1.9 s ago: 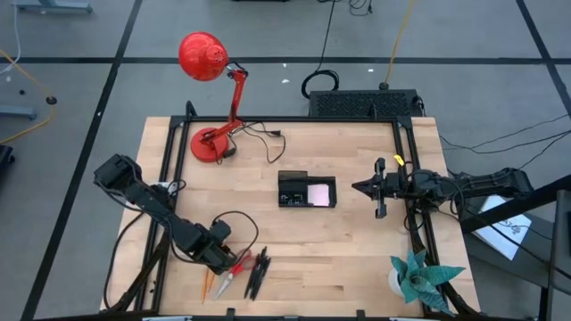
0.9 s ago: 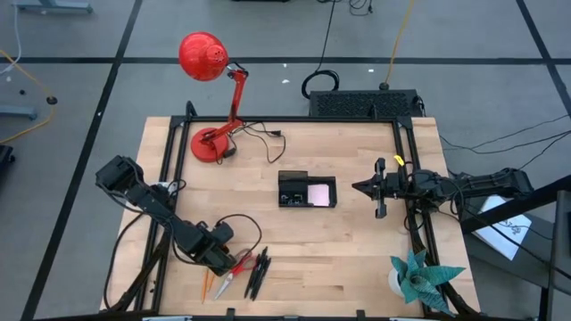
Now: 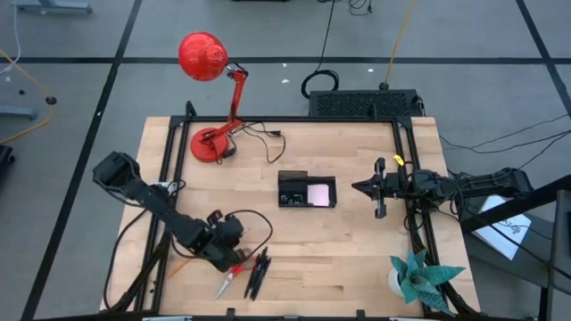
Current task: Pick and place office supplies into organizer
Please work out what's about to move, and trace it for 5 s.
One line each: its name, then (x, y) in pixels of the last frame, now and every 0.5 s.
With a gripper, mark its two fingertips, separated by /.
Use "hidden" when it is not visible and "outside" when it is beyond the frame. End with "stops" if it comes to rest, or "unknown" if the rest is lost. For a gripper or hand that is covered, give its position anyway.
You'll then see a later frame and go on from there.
orange pencil: (230, 256) (252, 227) (274, 198) (295, 169) (298, 172) (301, 175) (299, 175) stops
robot's left gripper: (242, 234)/(243, 235) (268, 216)/(268, 218) (287, 174)/(288, 176) (304, 160)/(304, 162) (312, 169)/(312, 171) (309, 170)/(309, 171) (307, 170)/(308, 172) (306, 172)/(306, 175) (306, 171)/(307, 177) (299, 163)/(300, 177) (233, 194)/(235, 207)

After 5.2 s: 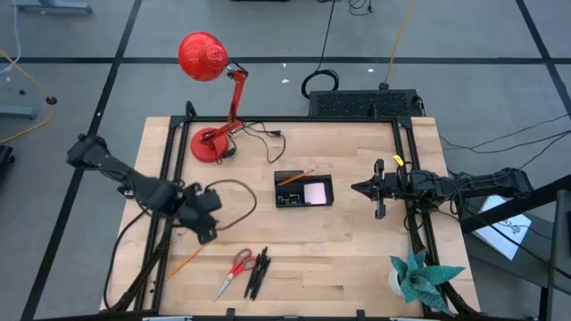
orange pencil: (188, 259) (188, 259) (188, 259) (188, 259) (188, 259) (191, 257) (210, 247) (239, 230) (266, 204) (286, 185) (304, 173)
robot's left gripper: (215, 210)/(219, 222) (202, 246)/(207, 257) (194, 246)/(200, 255) (195, 245)/(200, 255) (196, 245)/(199, 251) (202, 246)/(202, 248) (219, 239)/(220, 241) (251, 228)/(251, 230) (274, 199)/(274, 201) (303, 174)/(303, 177) (309, 169)/(309, 171)

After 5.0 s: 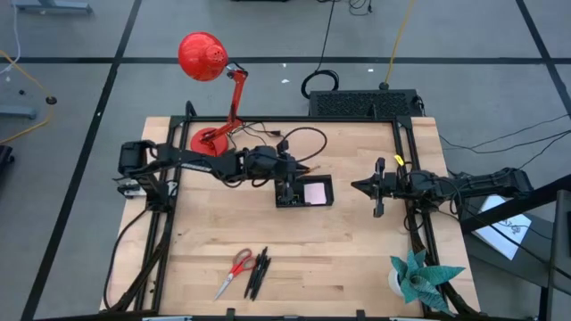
robot's left gripper: (309, 169)/(309, 171) (306, 176)/(306, 179) (304, 175)/(304, 177) (306, 178)/(306, 180) (305, 179)/(305, 181) (305, 176)/(305, 184) (290, 171)/(290, 181) (242, 215)/(243, 226) (257, 254)/(257, 264) (263, 246)/(263, 255) (251, 274)/(250, 283)

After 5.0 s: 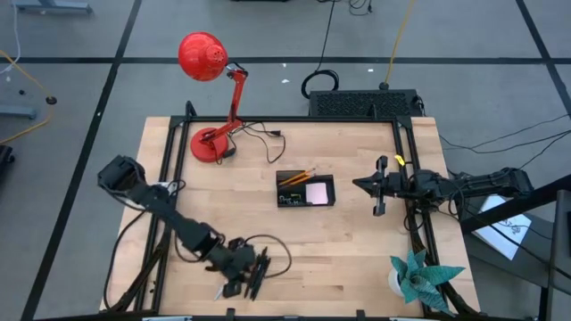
red-handled scissors: (236, 271) (236, 271) (238, 270) (238, 265) hidden (226, 249) stops
robot's left gripper: (251, 274)/(250, 283) (241, 286)/(241, 296) (242, 271)/(243, 280) (246, 252)/(248, 261) (244, 249)/(247, 256) (260, 255)/(262, 260) (266, 247)/(268, 253) (251, 257)/(253, 263) (254, 258)/(256, 264) stops

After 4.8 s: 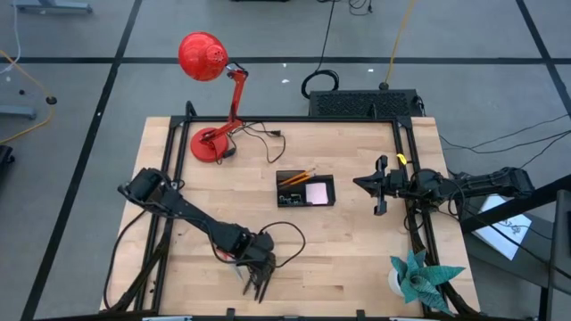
black pen: (253, 274) (256, 272) (258, 270) (270, 249) (293, 220) (293, 184) (292, 170) (294, 173) (295, 175) (294, 176) (295, 180)
robot's left gripper: (258, 258)/(261, 264) (253, 256)/(254, 263) (258, 259)/(258, 260) (277, 245)/(277, 248) (310, 219)/(309, 224) (311, 176)/(310, 180) (302, 165)/(302, 169) (310, 170)/(310, 174) (305, 171)/(305, 175) (305, 176)/(305, 180) (307, 172)/(307, 183)

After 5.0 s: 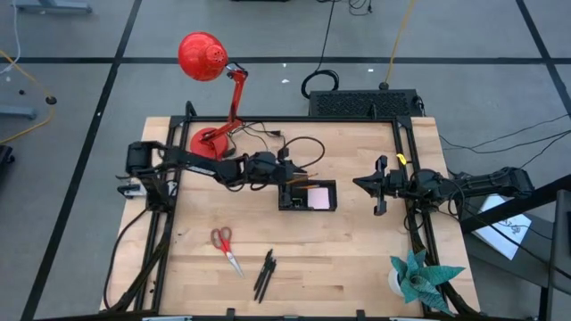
black pen: (263, 269) (263, 269) (263, 269) (263, 269) (263, 269) (263, 269) (263, 269) (261, 267) (253, 260) (252, 259) (248, 256)
black pen: (263, 278) (263, 278) (263, 278) (263, 278) (263, 278) (263, 278) (263, 278) (261, 278) (250, 275) stops
robot's left gripper: (307, 172)/(307, 183) (270, 191)/(271, 202) (262, 258)/(264, 268) (268, 247)/(272, 256) (268, 247)/(273, 257) (266, 248)/(273, 257) (266, 252)/(273, 260) (261, 250)/(267, 259) (258, 243)/(259, 254) (263, 243)/(265, 253) (259, 241)/(263, 251)

